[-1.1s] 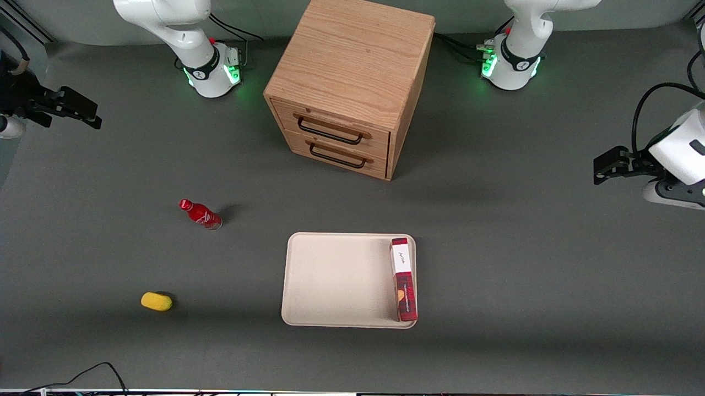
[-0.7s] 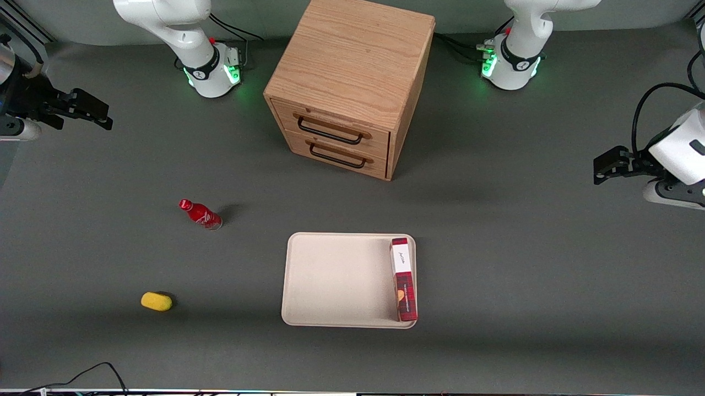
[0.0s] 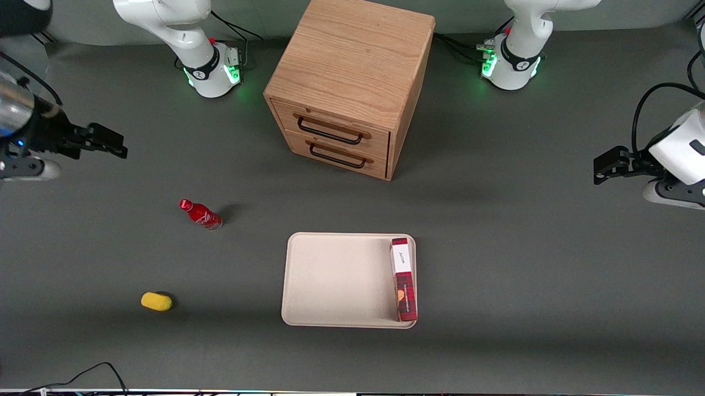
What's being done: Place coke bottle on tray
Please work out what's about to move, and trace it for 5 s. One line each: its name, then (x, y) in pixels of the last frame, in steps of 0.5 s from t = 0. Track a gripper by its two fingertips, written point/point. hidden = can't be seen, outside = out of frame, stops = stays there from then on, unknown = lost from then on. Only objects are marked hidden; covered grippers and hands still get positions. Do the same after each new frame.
red coke bottle: (203, 215) (203, 215) (203, 215) (203, 215) (202, 214) (189, 206) (176, 198) (136, 176) (225, 229) (261, 261) (296, 292)
left gripper: (127, 154)/(122, 141) (164, 188)/(161, 176) (191, 197)/(190, 187) (196, 199)/(196, 188) (200, 200)/(200, 189) (181, 194)/(181, 182) (161, 188)/(163, 176) (114, 158)/(113, 141) (215, 217)/(216, 202) (255, 249)/(257, 235) (293, 279)/(296, 267)

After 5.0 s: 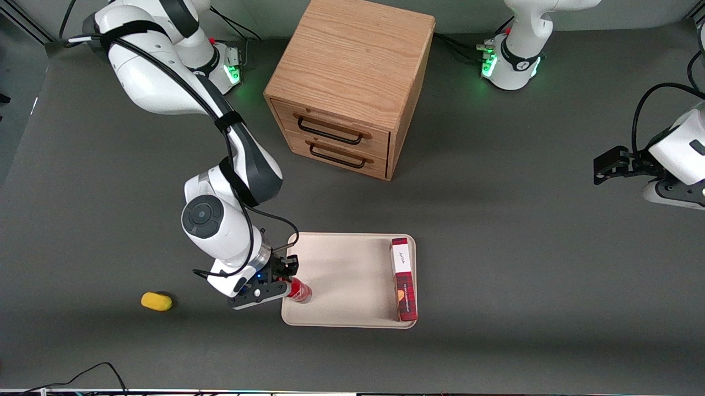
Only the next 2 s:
left gripper: (294, 279)/(296, 267) (274, 264)/(275, 251) (253, 248)/(254, 235) (228, 230)/(229, 217) (138, 172)/(137, 157)

